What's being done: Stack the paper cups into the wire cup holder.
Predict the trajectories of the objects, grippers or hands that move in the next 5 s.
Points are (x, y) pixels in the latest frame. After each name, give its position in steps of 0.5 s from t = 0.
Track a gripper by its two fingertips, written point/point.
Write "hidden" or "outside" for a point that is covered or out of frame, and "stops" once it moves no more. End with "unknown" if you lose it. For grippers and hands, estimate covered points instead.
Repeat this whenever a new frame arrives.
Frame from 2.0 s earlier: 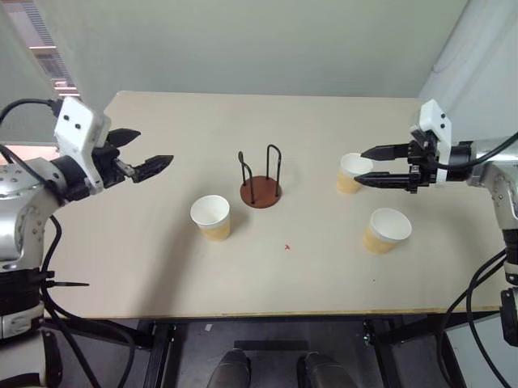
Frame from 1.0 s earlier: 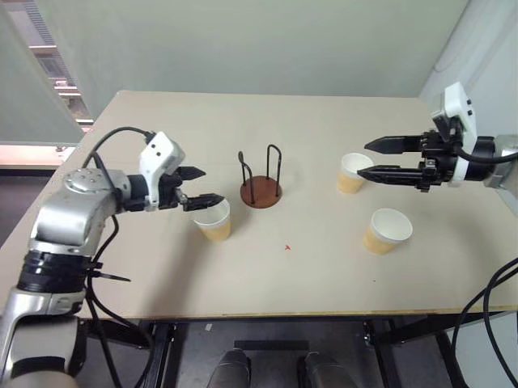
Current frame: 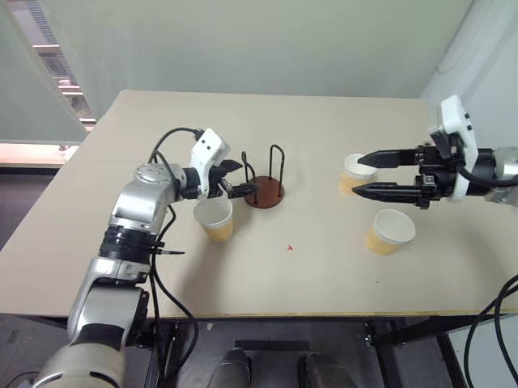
wire cup holder with wooden base: (261, 181) (261, 181) (265, 181) (299, 223) (305, 231) (302, 232) stops
yellow and white paper cup: (356, 173) (356, 173) (356, 173) (356, 173) (356, 173) (356, 173) (356, 173) (362, 173) (352, 153) (320, 171) (305, 199)
left gripper: (243, 166)/(258, 188) (252, 168)/(262, 179) (260, 174)/(262, 177) (292, 214)/(295, 219) (288, 215)/(292, 232) (261, 196)/(269, 230) (232, 175)/(245, 209) (220, 171)/(233, 207) (219, 182)/(227, 217) (223, 183)/(229, 219) (226, 185)/(231, 220)
right gripper: (357, 161)/(351, 189) (357, 163)/(351, 191) (359, 165)/(353, 192) (389, 160)/(381, 188) (385, 156)/(377, 184) (371, 155)/(363, 180) (367, 162)/(360, 184) (365, 173)/(361, 182) (361, 157)/(356, 167) (331, 175)/(326, 186) (313, 189)/(313, 205)

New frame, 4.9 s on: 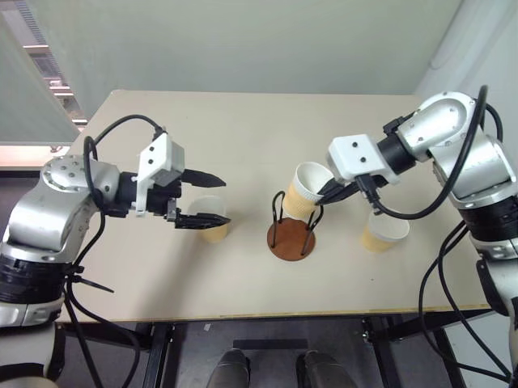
yellow and white paper cup: (308, 190) (297, 226) stops
yellow and white paper cup: (212, 217) (212, 217) (212, 217) (212, 217) (213, 216) (232, 201) (291, 153) (307, 190) (312, 205) (309, 217) (308, 224)
left gripper: (227, 184)/(231, 220) (220, 188)/(227, 223) (201, 200)/(206, 233) (199, 208)/(203, 242) (212, 220)/(214, 231) (234, 212)/(236, 218) (290, 167)/(294, 174) (304, 200)/(308, 208) (308, 215)/(311, 223) (322, 162)/(316, 196) (301, 128)/(297, 178)
right gripper: (317, 193)/(314, 204) (307, 173)/(316, 205) (334, 151)/(340, 182) (350, 159)/(363, 190) (357, 171)/(371, 205) (365, 177)/(378, 214) (378, 189)/(395, 226) (384, 192)/(398, 229) (386, 190)/(399, 227) (388, 195)/(390, 226) (396, 210)/(392, 238)

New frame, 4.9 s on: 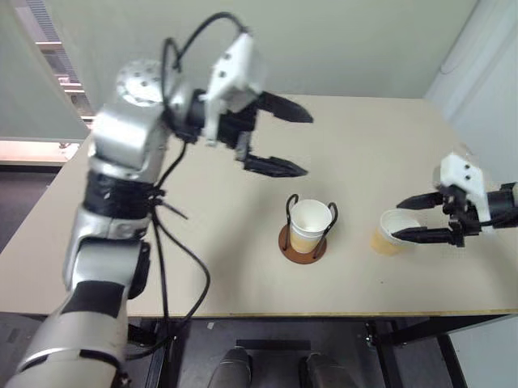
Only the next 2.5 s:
yellow and white paper cup: (388, 231) (388, 231) (400, 230) (359, 174) (333, 189) (307, 210)
left gripper: (314, 120)/(308, 173) (249, 156)/(253, 199) (230, 162)/(233, 205) (231, 171)/(231, 213) stops
right gripper: (396, 206)/(391, 234) (398, 226)/(395, 255) (401, 238)/(394, 247) (371, 180)/(360, 198) (345, 191)/(341, 208) (317, 207)/(329, 225)

